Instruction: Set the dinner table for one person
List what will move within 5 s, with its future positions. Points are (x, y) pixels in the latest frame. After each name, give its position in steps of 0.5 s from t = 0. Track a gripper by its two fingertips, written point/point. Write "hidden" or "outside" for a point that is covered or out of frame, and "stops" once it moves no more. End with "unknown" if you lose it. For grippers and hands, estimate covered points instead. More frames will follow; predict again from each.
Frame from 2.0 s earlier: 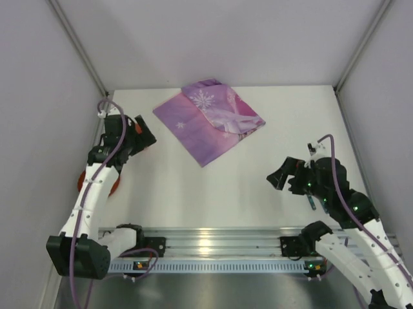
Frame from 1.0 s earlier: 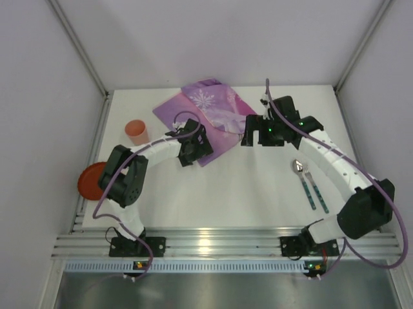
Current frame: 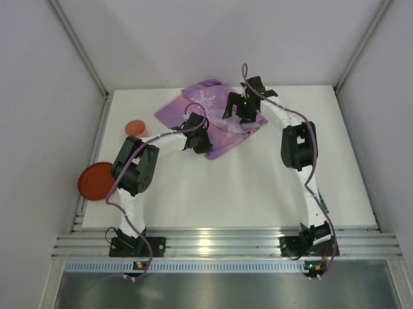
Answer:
purple printed placemat: (210, 118) (209, 119) (225, 122) (241, 126) (240, 147) (231, 154) (229, 160) (228, 160) (221, 155) (217, 143) (216, 141)
green-handled spoon: hidden hidden hidden (305, 184) (304, 193) (301, 197) stops
green-handled fork: (316, 189) (316, 189) (316, 189) (316, 189) (315, 189) (316, 196) stops
robot's left gripper: (212, 151)/(212, 151) (208, 152)/(208, 152) (208, 152)/(208, 152) (194, 159)/(194, 159) (178, 177)/(178, 177) (170, 185)/(170, 185) (158, 186)/(179, 178) (174, 153)/(193, 148) (172, 137)/(186, 131) (166, 130)/(179, 123) (167, 127)/(180, 120)
robot's right gripper: (223, 118)/(239, 122) (224, 120)/(237, 123) (226, 130)/(226, 130) (275, 98)/(275, 98) (297, 169)/(297, 169) (297, 168)/(297, 168) (287, 182)/(305, 192) (287, 133)/(292, 136) (264, 140)/(264, 140) (257, 126)/(257, 126) (256, 123)/(256, 123)

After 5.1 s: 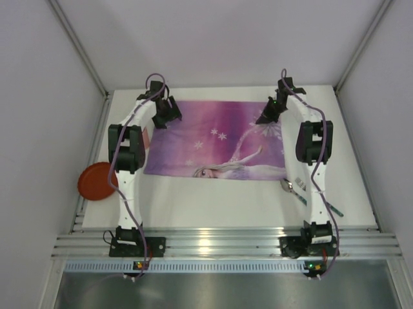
purple printed placemat: (216, 140) (217, 146) (217, 154) (217, 154) (217, 154) (218, 154) stops
green-handled spoon: (301, 198) (300, 198) (304, 205) (304, 205) (304, 205) (303, 204) (301, 200) (296, 193) (281, 163) (270, 155) (265, 153)
robot's left gripper: (167, 127)/(180, 120) (166, 137)/(180, 129) (165, 144)/(181, 135) (162, 141)/(180, 130) (165, 157)/(182, 147) (164, 161)/(181, 150) (164, 161)/(181, 151) (164, 161)/(181, 151) (165, 158)/(182, 148) stops
robot's right gripper: (256, 123)/(256, 123) (258, 128)/(258, 128) (260, 123)/(274, 131) (275, 173)/(293, 181) (282, 184)/(299, 191) (278, 191)/(297, 197) (288, 191)/(291, 192) (291, 184)/(291, 184) (277, 145)/(277, 145) (266, 138)/(266, 138) (255, 127)/(271, 135)

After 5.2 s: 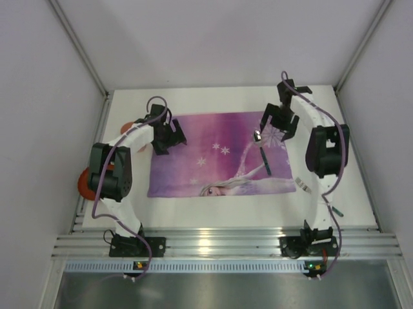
green-handled fork: (319, 197) (319, 197) (319, 197) (320, 193) (319, 173) (314, 153) (312, 145) (310, 147) (307, 149) (305, 150) (303, 151)
robot's left gripper: (169, 153)/(186, 144) (176, 154)/(193, 146) (178, 152)/(194, 144) (180, 148)/(196, 141) (180, 147)/(196, 139) (180, 147)/(196, 139) (180, 148)/(196, 140) (175, 158)/(192, 150) stops
robot's right gripper: (262, 132)/(281, 140) (298, 172)/(313, 188) (298, 177)/(311, 194) (301, 178)/(312, 195) (304, 177)/(304, 177) (297, 123)/(300, 141) (314, 111)/(326, 127) (320, 131)/(332, 145) (310, 154)/(321, 169) (305, 140)/(320, 152) (295, 149)/(310, 155)

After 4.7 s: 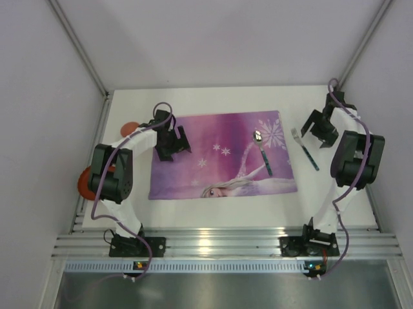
green-handled fork: (305, 149) (301, 152) (305, 153) (243, 135) (188, 147) (173, 160) stops
salmon pink cup: (133, 136) (133, 136) (133, 136) (134, 137) (134, 137) (134, 137) (134, 137) (134, 137) (140, 129) (180, 86) (226, 106)
robot's left gripper: (174, 159)/(190, 151) (173, 159)/(190, 150) (173, 159)/(190, 151) (168, 139)/(187, 130) (127, 137)/(148, 124) (123, 148)/(145, 135) (119, 148)/(139, 134) (120, 142)/(136, 128) (133, 137)/(134, 136) (176, 87)/(177, 87) (235, 114)/(237, 113)
robot's right gripper: (303, 137)/(319, 146) (297, 153)/(306, 157) (303, 156)/(304, 156) (248, 134)/(249, 135) (180, 148)/(181, 148) (169, 163)/(173, 165) (174, 152)/(190, 159) (251, 119)/(265, 130) (264, 130)/(278, 141) (271, 148)/(286, 160) (276, 157)/(292, 169)

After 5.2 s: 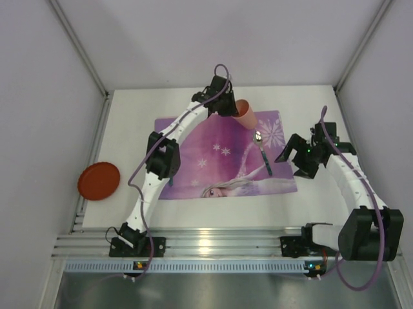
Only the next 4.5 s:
round red plate: (99, 181) (99, 181) (99, 181) (99, 181) (100, 178) (103, 170) (121, 155) (190, 142) (215, 155) (215, 156)
robot's left gripper: (237, 113)/(238, 113) (237, 114)/(244, 114) (212, 86)/(231, 81) (119, 155)/(138, 146) (108, 170)/(128, 164) (116, 178)/(119, 176) (135, 137)/(135, 137) (224, 143)/(224, 143) (226, 151)/(248, 152) (176, 139)/(201, 139)
robot's right gripper: (277, 161)/(294, 173) (277, 164)/(294, 177) (277, 165)/(294, 178) (275, 165)/(292, 178) (274, 168)/(291, 180) (274, 170)/(291, 182) (276, 167)/(293, 179) (281, 172)/(299, 185) (286, 182)/(306, 194) (283, 164)/(301, 166)

